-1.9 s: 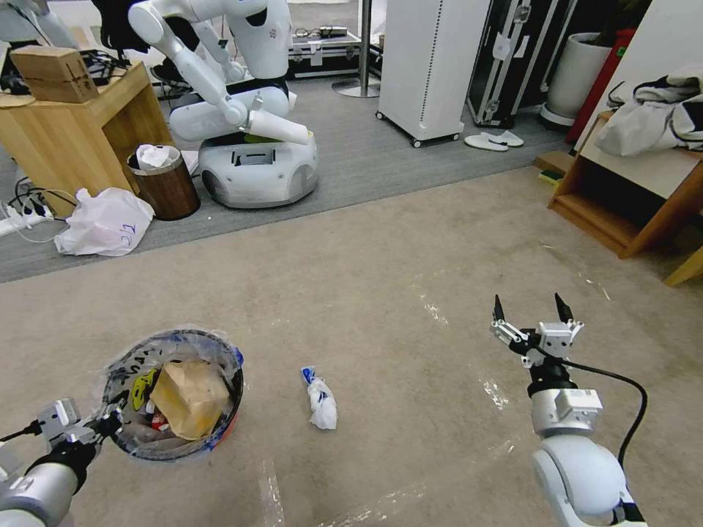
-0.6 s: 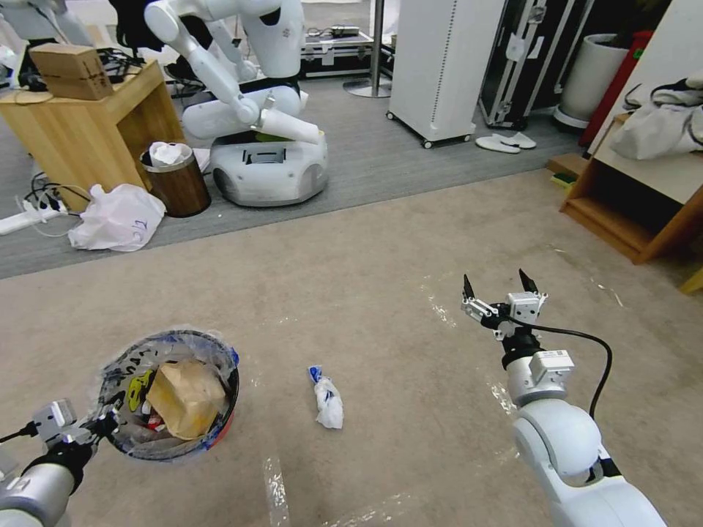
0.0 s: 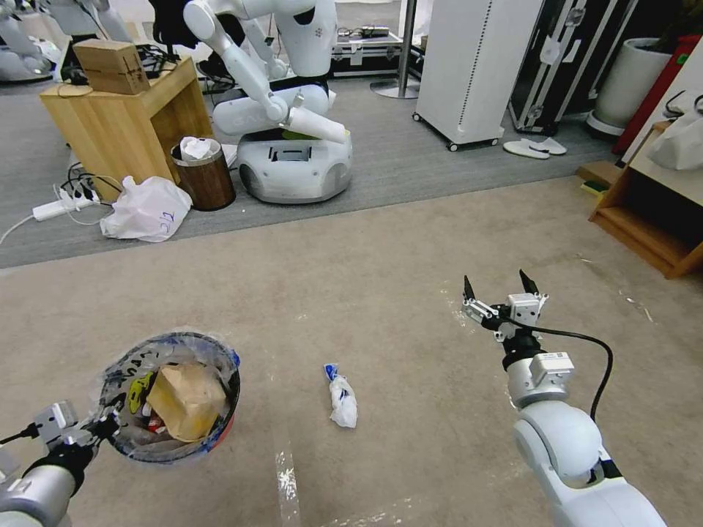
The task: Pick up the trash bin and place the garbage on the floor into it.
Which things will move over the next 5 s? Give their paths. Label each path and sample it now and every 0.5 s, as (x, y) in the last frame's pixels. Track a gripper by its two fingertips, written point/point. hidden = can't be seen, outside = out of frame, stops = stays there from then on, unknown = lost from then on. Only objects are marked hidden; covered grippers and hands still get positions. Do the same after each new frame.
robot's right gripper: (523, 273)/(467, 278) (521, 266)/(466, 271) (460, 274)/(414, 289) (454, 339)/(427, 381) (432, 389)/(406, 430) (385, 401)/(359, 438) (397, 381)/(367, 413) (387, 368)/(355, 392) (380, 382)/(348, 403) (356, 381)/(325, 399) (352, 382)/(321, 398)

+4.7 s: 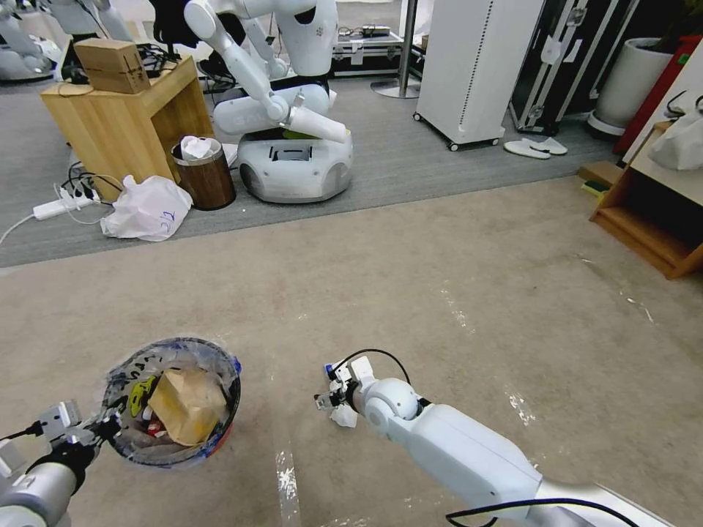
red trash bin with plastic liner: (172, 402) (174, 404) (172, 404) (175, 405) (177, 406) (178, 406) (192, 395) (205, 380) stops
crumpled white and blue wrapper: (342, 396) (342, 396) (342, 396) (343, 395) (345, 393) (347, 393) (355, 344) (302, 278) (212, 304) (194, 361) (205, 375)
robot's left gripper: (124, 399)/(124, 398) (126, 400)/(126, 400) (124, 401)/(125, 401) (124, 402)/(125, 402) (129, 403)/(130, 403) (130, 403)/(131, 403) (146, 393)/(146, 393) (160, 376)/(161, 375) (158, 373)/(159, 373) stops
robot's right gripper: (348, 378)/(316, 395) (356, 383)/(325, 399) (353, 384)/(327, 397) (354, 388)/(334, 399) (351, 390)/(341, 395) (348, 389)/(347, 389) (354, 343)/(354, 343) (312, 282)/(312, 282) (219, 307)/(218, 307) (201, 362)/(201, 362) (211, 373)/(210, 373)

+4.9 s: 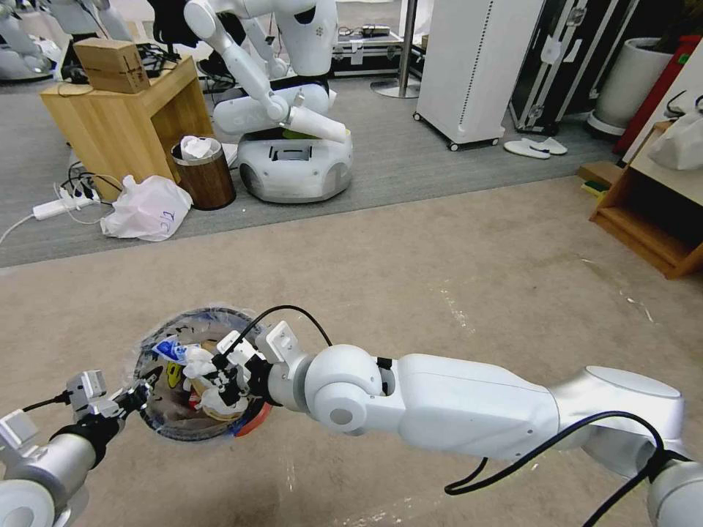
red trash bin with plastic liner: (204, 375) (203, 375) (204, 379) (207, 380) (210, 379) (205, 378) (201, 382) (197, 385) (195, 385) stops
crumpled white and blue wrapper: (203, 375) (211, 373) (214, 373) (214, 380) (212, 388) (208, 384) (199, 393) (191, 402) (188, 404) stops
robot's left gripper: (158, 369)/(159, 369) (159, 370)/(160, 369) (160, 373)/(161, 372) (161, 374)/(161, 374) (162, 375)/(163, 375) (155, 380)/(156, 380) (158, 378)/(159, 378) (153, 380)/(154, 380) (150, 381)/(150, 381) stops
robot's right gripper: (208, 372)/(208, 373) (219, 373)/(219, 373) (228, 362)/(217, 372) (236, 352)/(201, 382) (237, 344)/(193, 382) (249, 322)/(205, 357) (245, 331)/(202, 367) (248, 272)/(197, 301) (311, 192)/(263, 201) (494, 134)/(446, 132) (613, 150)/(547, 150)

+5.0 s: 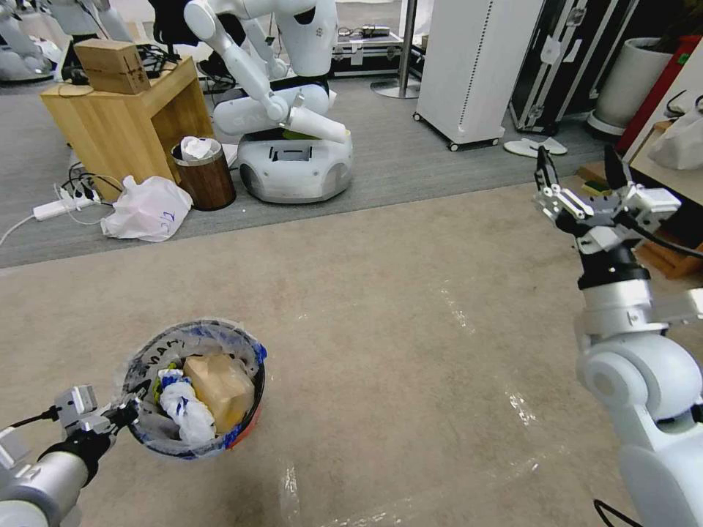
red trash bin with plastic liner: (193, 389) (192, 383) (191, 384) (188, 388) (186, 395) (181, 399) (173, 400) (174, 400) (178, 400) stops
crumpled white and blue wrapper: (187, 407) (185, 403) (181, 407) (177, 413) (174, 419) (168, 422) (160, 423) (162, 421) (167, 419) stops
robot's left gripper: (146, 382)/(147, 382) (144, 384)/(144, 383) (143, 391)/(144, 391) (137, 402)/(137, 402) (137, 412)/(137, 411) (132, 419)/(132, 418) (125, 415)/(125, 414) (114, 417)/(121, 407) (91, 428)/(115, 398) (60, 428)/(95, 396) (33, 382)/(86, 359)
robot's right gripper: (613, 150)/(547, 150) (633, 162)/(565, 162) (643, 162)/(573, 162) (635, 164)/(566, 164) (630, 165)/(562, 166) (622, 170)/(555, 171) (616, 173)/(550, 174) (613, 175)/(547, 176) (610, 180)/(545, 182) (602, 187)/(538, 189) (599, 199)/(537, 197)

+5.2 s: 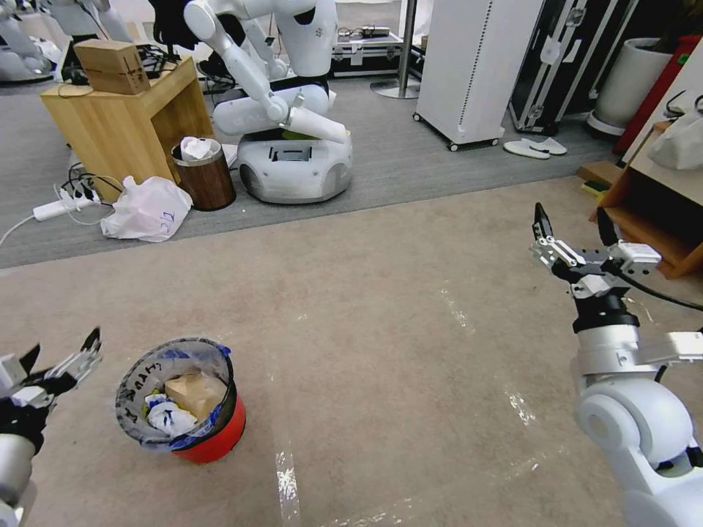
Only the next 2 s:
robot's left gripper: (39, 349)/(100, 330) (41, 333)/(117, 319) (61, 339)/(134, 325) (87, 338)/(155, 326) (105, 336)/(171, 327)
robot's right gripper: (604, 211)/(543, 206) (655, 225)/(587, 214) outside/(623, 247) (645, 300)/(574, 284) (556, 308)/(496, 300)

